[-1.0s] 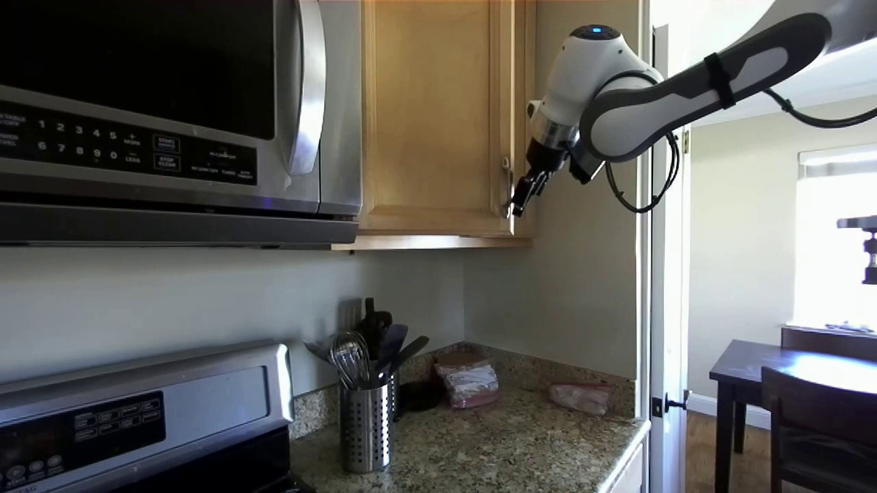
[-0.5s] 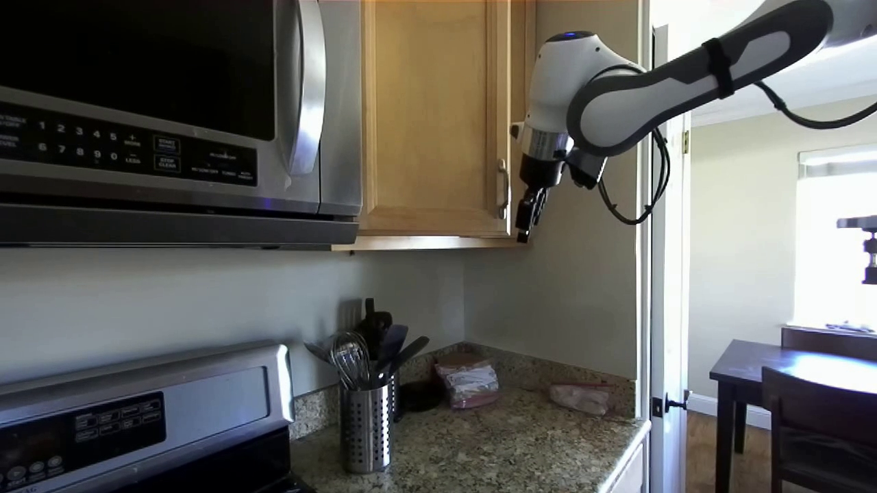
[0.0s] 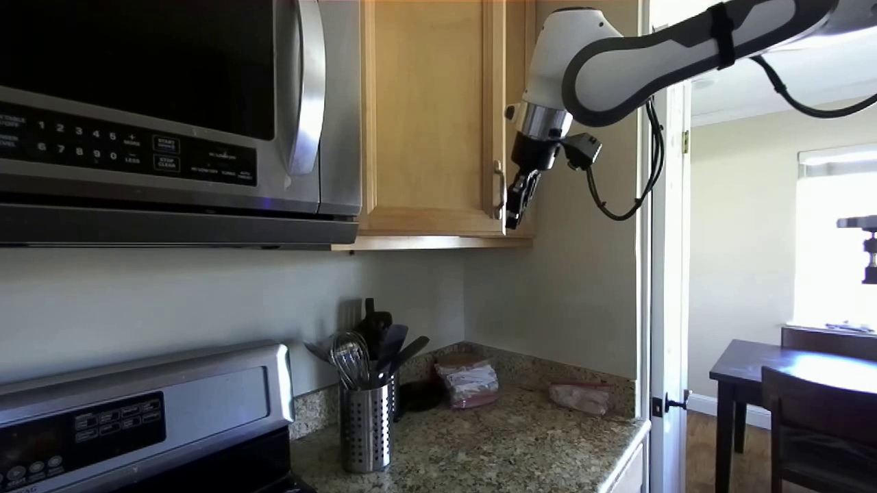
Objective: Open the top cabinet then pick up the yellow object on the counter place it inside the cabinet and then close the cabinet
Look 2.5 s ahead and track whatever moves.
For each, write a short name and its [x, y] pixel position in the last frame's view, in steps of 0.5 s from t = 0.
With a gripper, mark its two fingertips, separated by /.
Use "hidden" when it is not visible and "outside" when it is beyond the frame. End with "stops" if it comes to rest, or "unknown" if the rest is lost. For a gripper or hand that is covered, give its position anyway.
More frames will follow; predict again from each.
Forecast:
wooden cabinet door: [433, 115] [430, 115] [424, 115] [419, 115] stops
gripper: [514, 222]/[510, 226] [482, 215]/[482, 215] [459, 238]/[459, 238] [453, 251]/[453, 251] [489, 283]/[486, 284] [550, 281]/[542, 285]

